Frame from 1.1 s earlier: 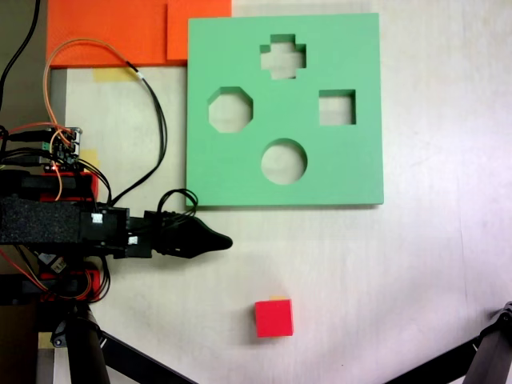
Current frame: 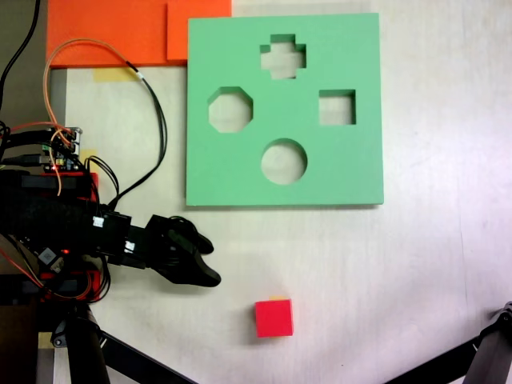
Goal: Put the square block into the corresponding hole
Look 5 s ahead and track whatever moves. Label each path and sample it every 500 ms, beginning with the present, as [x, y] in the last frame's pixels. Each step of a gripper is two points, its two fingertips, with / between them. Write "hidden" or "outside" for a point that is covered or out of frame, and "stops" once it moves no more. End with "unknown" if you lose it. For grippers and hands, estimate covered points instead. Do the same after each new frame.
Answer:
red square block: [274, 318] [274, 318] [274, 318] [274, 318] [275, 317] [276, 314] [277, 304] [289, 257] [314, 157] [319, 126] [322, 113]
black robot gripper: [212, 249]/[219, 280] [216, 258]/[217, 304] [242, 277]/[242, 330] [269, 294]/[269, 360] [276, 298]/[277, 361] [274, 297]/[277, 342] [274, 288]/[278, 324] [286, 241]/[285, 276] [307, 140]/[306, 176] [313, 108]/[312, 145] [315, 95]/[314, 132]

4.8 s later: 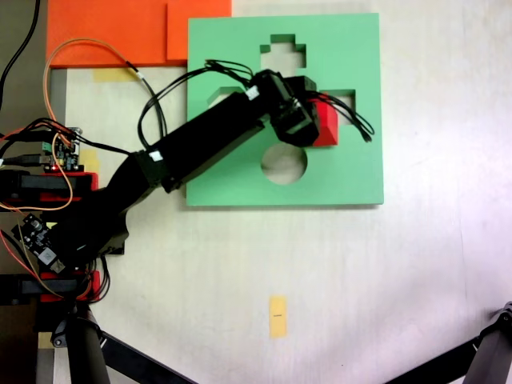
red square block: [317, 120] [327, 106] [332, 100] [334, 100] [335, 100] [336, 100] [337, 100] stops
black robot gripper: [311, 102]/[310, 139] [318, 88]/[318, 125] [322, 84]/[321, 121] [325, 84]/[324, 121] [327, 84]/[326, 121] [327, 84]/[326, 120] [329, 84]/[327, 121] [334, 84]/[336, 133] [331, 78]/[317, 149] [227, 138]/[228, 212] [261, 253]/[262, 255]

